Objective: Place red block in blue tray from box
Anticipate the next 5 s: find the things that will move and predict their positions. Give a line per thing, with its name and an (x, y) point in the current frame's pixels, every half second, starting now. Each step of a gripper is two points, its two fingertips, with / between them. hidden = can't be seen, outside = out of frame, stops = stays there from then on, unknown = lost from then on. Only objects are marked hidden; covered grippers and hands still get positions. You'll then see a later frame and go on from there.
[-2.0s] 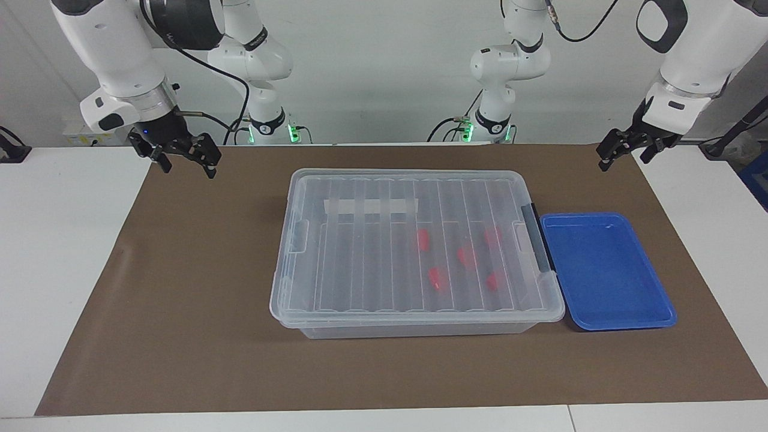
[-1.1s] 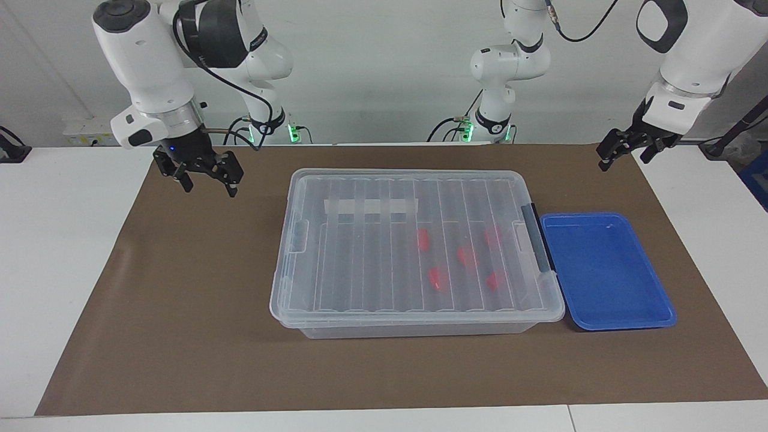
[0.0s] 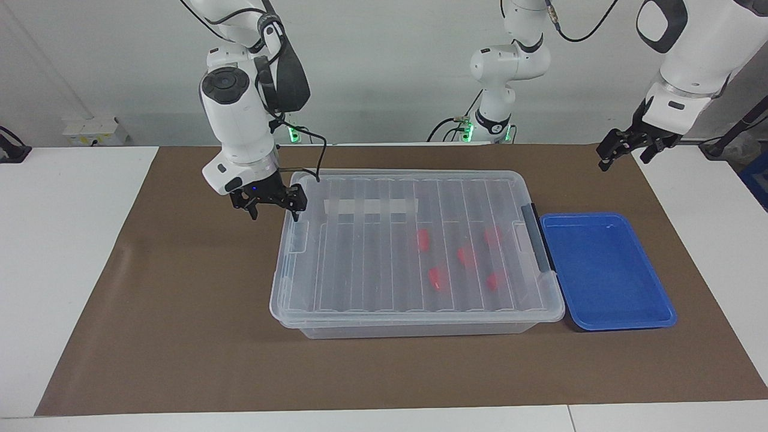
clear plastic lid: (412, 241) (412, 241) (412, 241) (412, 241) (407, 241) (379, 242) (348, 242) (327, 242) (316, 242) (313, 242) (309, 242)
robot's left gripper: (605, 167)/(644, 160) (605, 167)/(644, 160) (605, 167)/(644, 160) (605, 167)/(644, 160) (605, 167)/(644, 160) (605, 167)/(644, 160) (571, 171)/(608, 162) (489, 193)/(518, 178) (472, 234)/(500, 219) (462, 267)/(490, 253) (456, 265)/(482, 252)
robot's right gripper: (256, 216)/(294, 218) (253, 213)/(291, 214) (250, 211)/(287, 213) (253, 216)/(290, 217) (251, 215)/(288, 215) (221, 212)/(259, 211) (182, 216)/(220, 210) (176, 217)/(214, 210) (164, 216)/(202, 210) (162, 216)/(201, 210) (154, 215)/(193, 209)

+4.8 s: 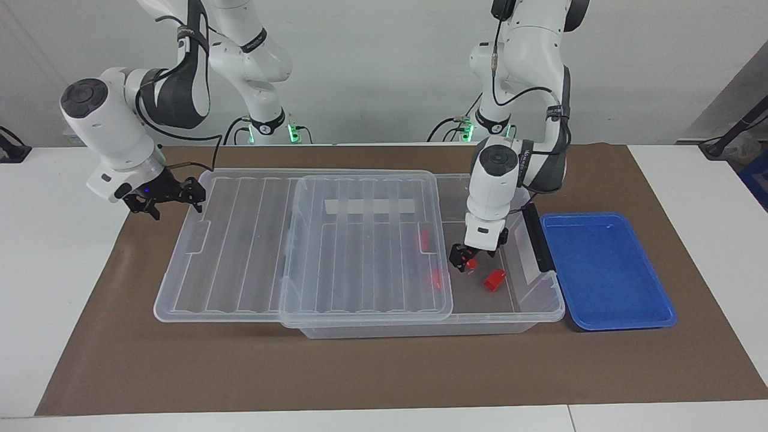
red block: (469, 260) (468, 258) (480, 250) (511, 222) (581, 211) (611, 242) (612, 257) (603, 264) stops
robot's left gripper: (459, 267)/(486, 254) (452, 261)/(476, 250) (468, 252)/(478, 247) (513, 214)/(524, 208) (599, 214)/(612, 212) (603, 242)/(617, 242) (603, 254)/(616, 254) (593, 261)/(605, 262) (590, 262)/(602, 263) (584, 258)/(615, 260) (600, 234)/(636, 233)
robot's right gripper: (154, 215)/(193, 209) (155, 212)/(195, 207) (179, 190)/(219, 192) (168, 167)/(211, 172) (165, 166)/(207, 173) (164, 167)/(205, 174) (162, 191)/(176, 194) (151, 217)/(151, 217) (158, 226)/(159, 226) (169, 228)/(169, 228) (190, 230)/(191, 230)

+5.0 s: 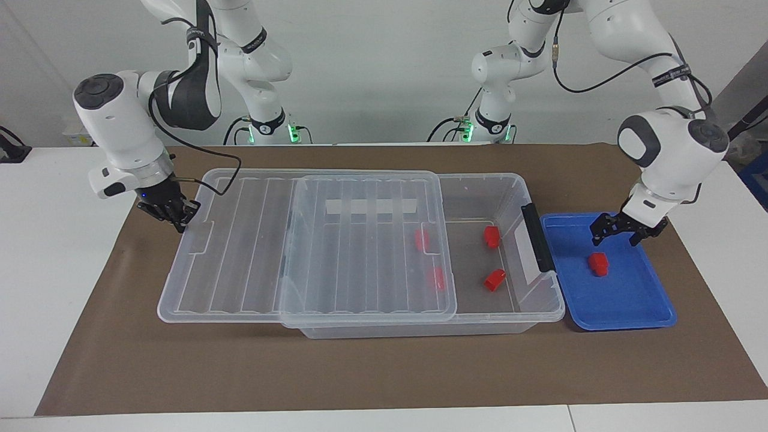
clear plastic lid: (314, 242) (340, 242) (382, 242) (394, 242) (404, 241) stops
robot's left gripper: (599, 236)/(634, 235) (608, 198)/(646, 197) (607, 159)/(647, 156) (601, 146)/(642, 143) (587, 165)/(626, 161) stops
robot's right gripper: (189, 230)/(189, 230) (223, 229)/(223, 229) (257, 224)/(258, 224) (272, 221)/(272, 221) (277, 220)/(277, 220) (255, 211)/(255, 211) (204, 194)/(228, 197) (152, 172)/(192, 180) (157, 163)/(197, 171) stops

